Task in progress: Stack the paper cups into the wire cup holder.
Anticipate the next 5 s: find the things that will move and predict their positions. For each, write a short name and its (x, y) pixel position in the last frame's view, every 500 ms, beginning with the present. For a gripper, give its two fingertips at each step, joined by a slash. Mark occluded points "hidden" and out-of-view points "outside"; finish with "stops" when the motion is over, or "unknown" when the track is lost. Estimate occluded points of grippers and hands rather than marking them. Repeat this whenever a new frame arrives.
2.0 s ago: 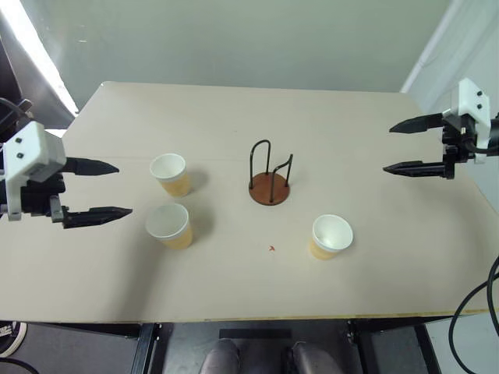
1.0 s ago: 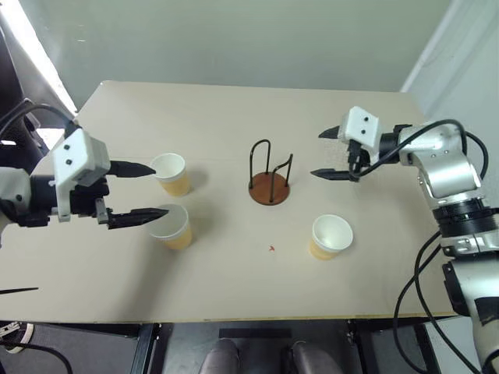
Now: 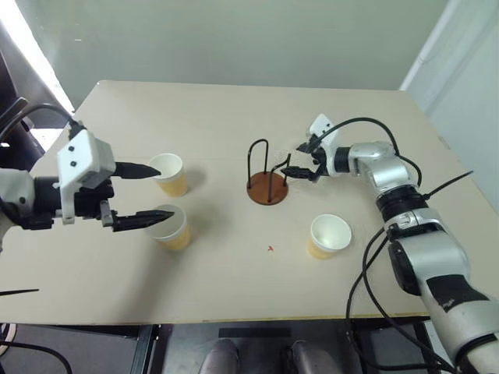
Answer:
wire cup holder with wooden base: (270, 177) (270, 177) (271, 180) (273, 231) (275, 244) stops
yellow paper cup: (330, 236) (330, 236) (330, 236) (330, 236) (330, 236) (330, 236) (330, 236) (330, 236) (328, 235) (328, 222) (303, 186)
left gripper: (161, 173)/(175, 213) (165, 168)/(179, 207) (164, 163)/(179, 203) (173, 202)/(176, 246) (189, 213)/(189, 260) (197, 214)/(195, 260) (204, 211)/(201, 256) (212, 215)/(208, 261) (219, 217)/(217, 264) (214, 211)/(214, 256) (210, 209)/(211, 255)
right gripper: (296, 149)/(280, 170) (288, 151)/(279, 162) (284, 158)/(281, 161) (278, 200)/(278, 204) (276, 213)/(276, 220) (297, 213)/(304, 237) (334, 213)/(351, 253) (326, 225)/(344, 266) (323, 236)/(327, 255) (334, 227)/(330, 241) (316, 190)/(308, 208)

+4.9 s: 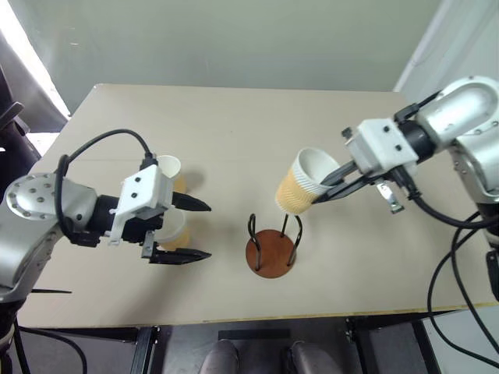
yellow paper cup: (306, 181) (287, 208) (271, 239) (271, 239) (271, 239) (271, 239) (275, 240) (280, 240) stops
yellow paper cup: (168, 227) (168, 227) (168, 227) (168, 227) (168, 227) (179, 230) (246, 150) (280, 196) (286, 207) (285, 235) (283, 235)
left gripper: (211, 209)/(211, 255) (207, 210)/(209, 256) (196, 203)/(198, 248) (168, 217)/(165, 260) (180, 229)/(174, 264) (182, 233)/(186, 242) (237, 152)/(246, 166) (272, 199)/(274, 213) (280, 215)/(279, 226) (292, 215)/(260, 242) (206, 166)/(196, 200)
right gripper: (320, 184)/(312, 203) (298, 213)/(294, 229) (281, 205)/(306, 245) (352, 147)/(373, 200) (341, 164)/(357, 219) (346, 164)/(359, 218) (364, 192)/(377, 248) (356, 180)/(371, 245) (362, 178)/(373, 243) (360, 177)/(369, 242) (356, 162)/(363, 222)

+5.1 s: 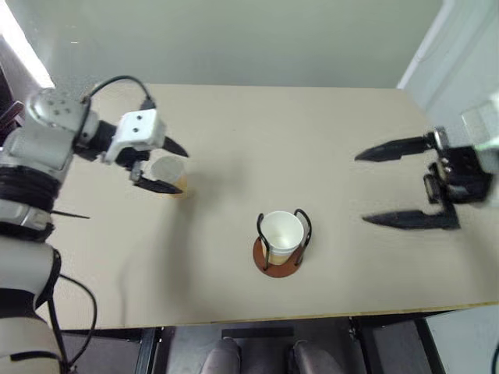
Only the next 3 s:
yellow paper cup: (170, 175) (170, 175) (174, 175) (199, 170) (279, 160) (280, 195) (281, 210)
left gripper: (189, 156)/(183, 192) (184, 164)/(183, 196) (178, 174)/(181, 193) (196, 170)/(203, 182) (263, 158)/(273, 178) (269, 199)/(271, 212) (271, 216)/(270, 227)
right gripper: (355, 159)/(362, 218) (343, 145)/(339, 192) (345, 139)/(338, 184) (357, 141)/(351, 187) (375, 156)/(381, 214) (376, 160)/(384, 227) (377, 161)/(384, 232)

